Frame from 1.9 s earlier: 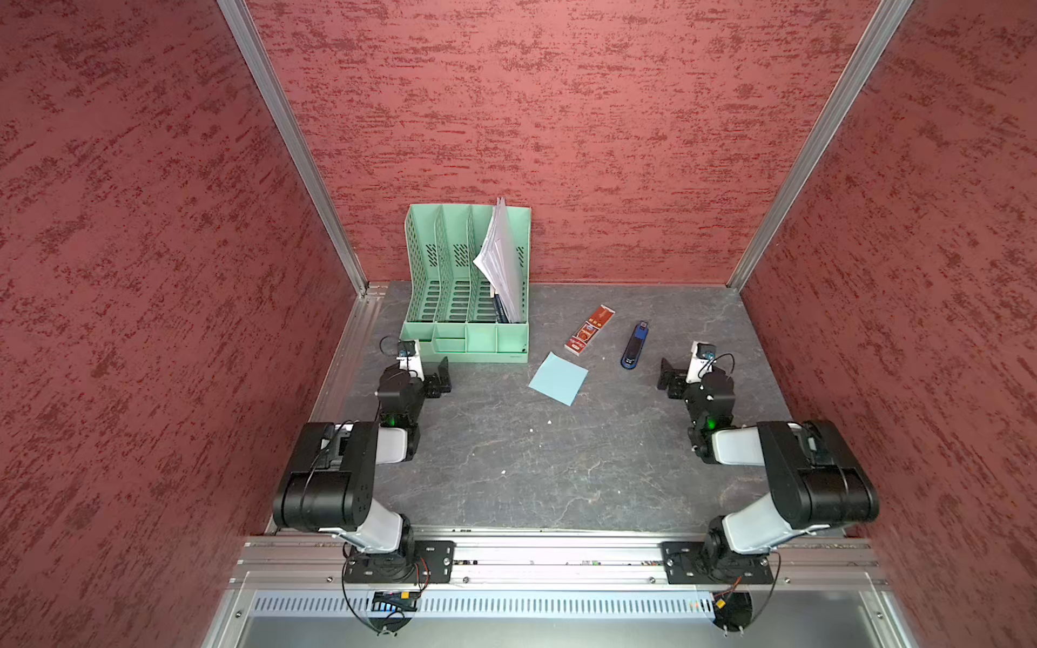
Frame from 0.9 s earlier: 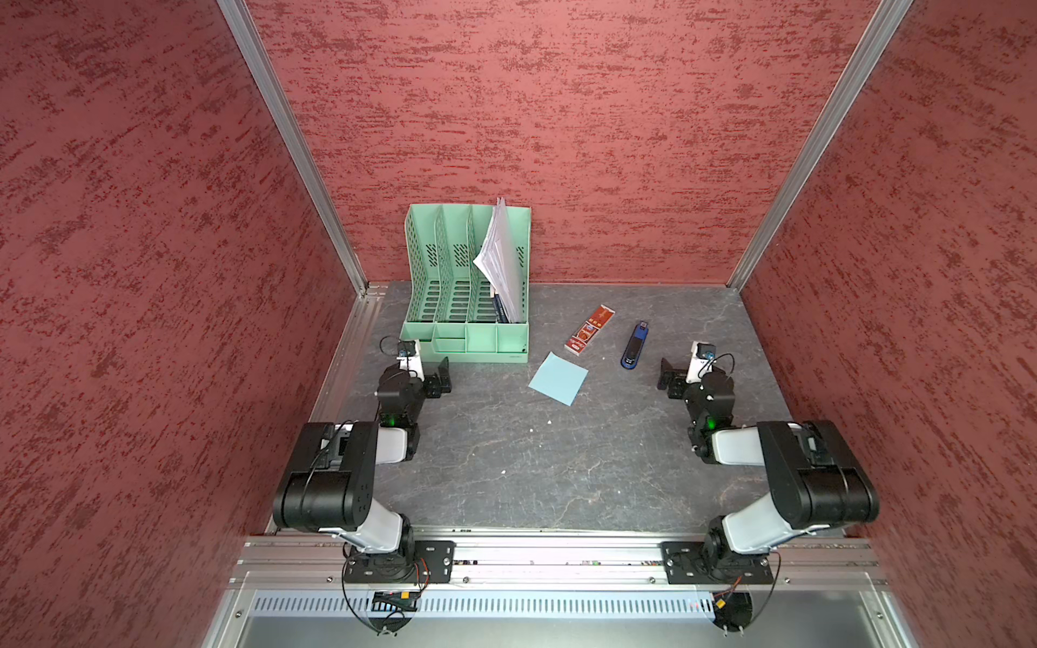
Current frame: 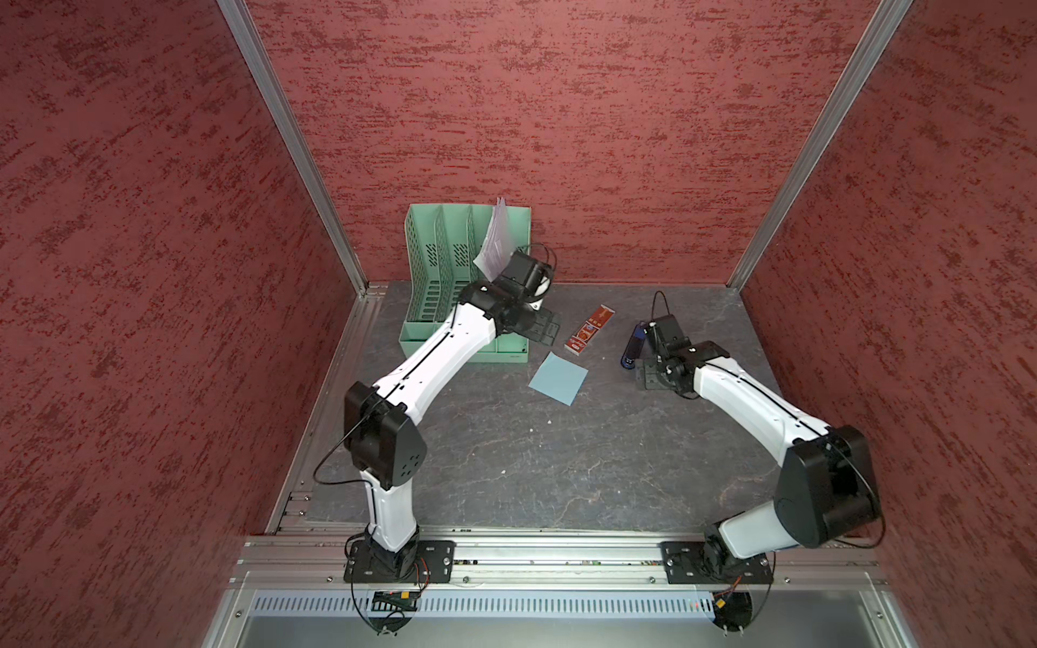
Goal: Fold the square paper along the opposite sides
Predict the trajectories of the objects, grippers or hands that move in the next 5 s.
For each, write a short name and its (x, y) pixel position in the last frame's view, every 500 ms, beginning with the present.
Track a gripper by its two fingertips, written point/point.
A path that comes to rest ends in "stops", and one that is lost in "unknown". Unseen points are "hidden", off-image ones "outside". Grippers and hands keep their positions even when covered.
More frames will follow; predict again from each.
light blue square paper: (559, 379) (559, 379) (559, 379) (559, 379) (559, 379) (558, 380) (556, 381) (558, 381) (568, 361) (580, 337) (587, 335)
robot's left gripper: (515, 315)/(552, 330) (540, 361)/(570, 376) (541, 344)/(566, 359) (543, 347)/(564, 368) (540, 351)/(559, 366) (542, 353)/(557, 365) (546, 358)/(553, 364) (549, 361)/(549, 361) (549, 350)/(550, 351) (572, 318)/(572, 318) (564, 312)/(565, 313)
robot's right gripper: (646, 375)/(686, 376) (643, 367)/(677, 371) (640, 367)/(671, 372) (637, 365)/(665, 370) (636, 366)/(660, 370) (636, 366)/(657, 369) (638, 367)/(652, 369) (639, 368)/(649, 369) (626, 368)/(656, 367) (621, 357)/(645, 348) (633, 347)/(646, 332)

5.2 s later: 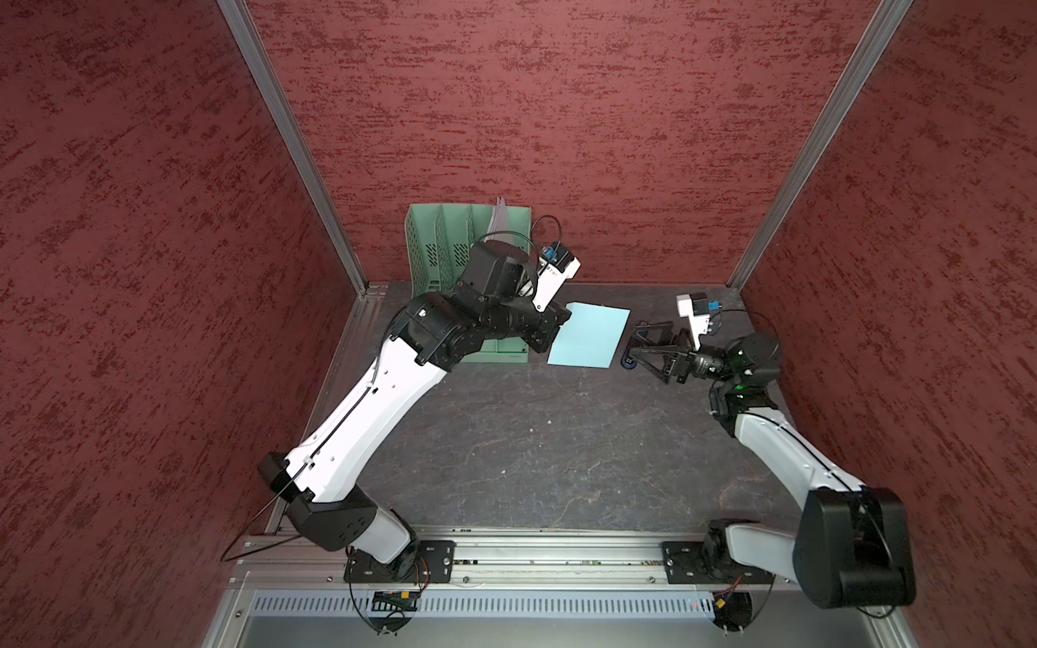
light blue square paper: (588, 335) (603, 329) (614, 330) (619, 326) (622, 328) (619, 324) (602, 328) (587, 335) stops
robot's left gripper: (568, 315)/(569, 315) (582, 311)/(583, 311) (591, 311)/(592, 312) (594, 305)/(594, 306) (596, 307)/(596, 308) (567, 303)/(598, 333) (549, 311)/(565, 339) (554, 308)/(562, 338) (555, 313)/(562, 335) (564, 317)/(567, 334) (565, 322)/(567, 333)
robot's right gripper: (632, 349)/(632, 329) (637, 347)/(631, 328) (639, 342)/(635, 325) (636, 339)/(635, 332) (633, 336)/(633, 336) (635, 335)/(635, 334) (613, 335)/(613, 335) (602, 344)/(602, 343) stops

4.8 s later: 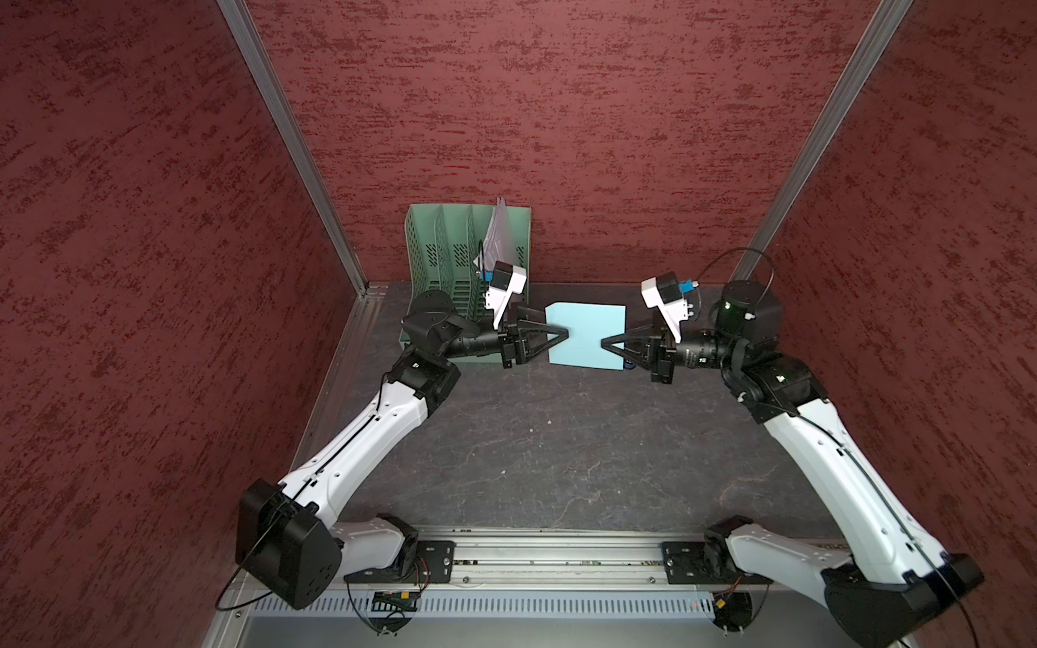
light blue square paper: (587, 335) (587, 335) (587, 337) (585, 337) (583, 334) (577, 340) (568, 360) (574, 355) stops
robot's left gripper: (565, 321)/(567, 334) (562, 323)/(564, 331) (561, 325)/(562, 330) (561, 326)/(562, 328) (561, 327)/(561, 327) (552, 327)/(552, 328) (540, 350)/(540, 351) (552, 340)/(552, 341) (559, 331)/(559, 331) (561, 324)/(561, 325) (569, 330)/(569, 331)
robot's right gripper: (602, 342)/(602, 342) (602, 343)/(602, 342) (602, 342)/(602, 342) (602, 342)/(602, 341) (601, 349)/(602, 336) (613, 364)/(622, 324) (618, 349)/(632, 310) (608, 352)/(616, 315) (605, 357)/(609, 319) (598, 362)/(601, 324) (591, 360)/(593, 325)

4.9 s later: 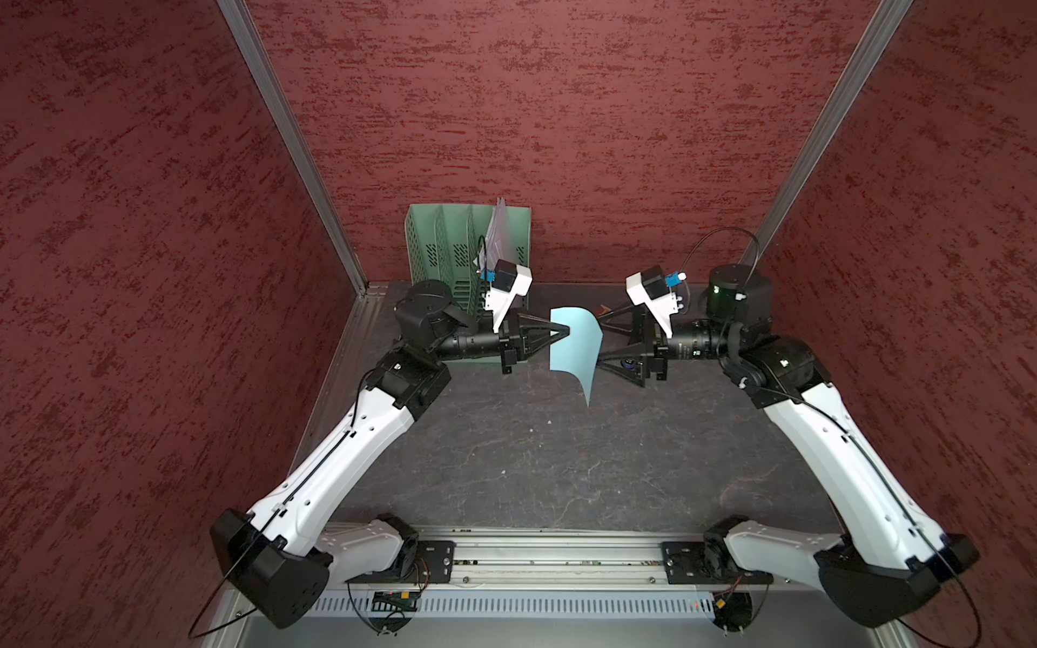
light blue square paper: (575, 348) (571, 339) (573, 339) (575, 348) (569, 364) (564, 381) (572, 367) (575, 352) (573, 346) (564, 343) (559, 340)
robot's left gripper: (568, 329)/(568, 330) (566, 323)/(566, 324) (567, 323)/(567, 324) (575, 331)/(576, 332) (557, 330)/(557, 330) (538, 366)/(538, 367) (544, 366)/(544, 367) (549, 335)/(550, 336) (553, 329)/(553, 330) stops

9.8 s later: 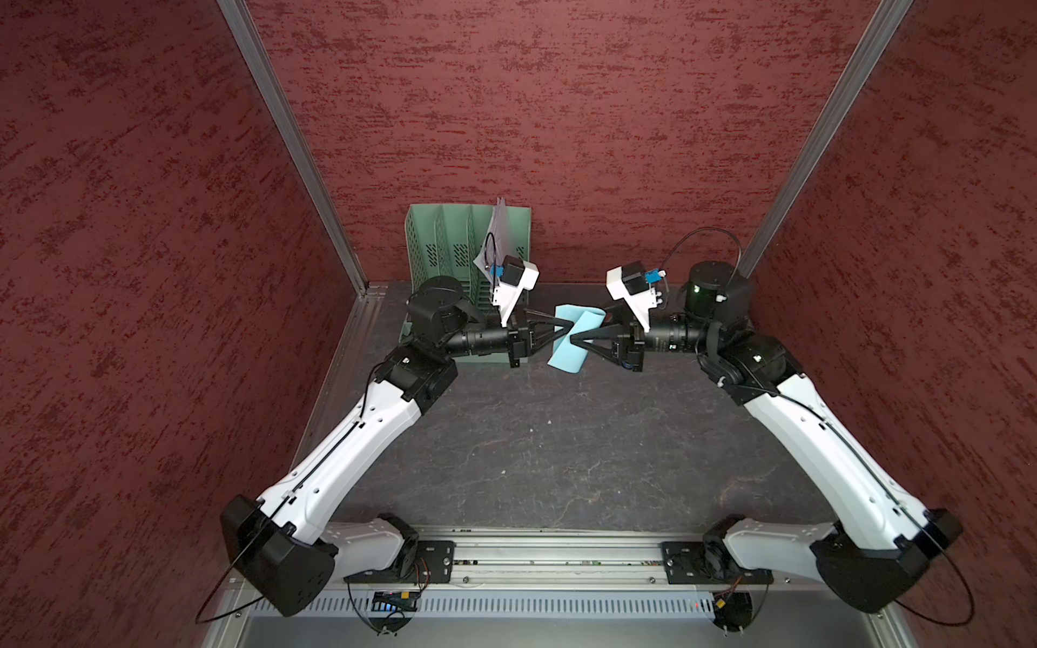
robot's right gripper: (569, 340)/(571, 324) (566, 341)/(569, 324) (564, 343)/(567, 325) (557, 368)/(561, 337) stops

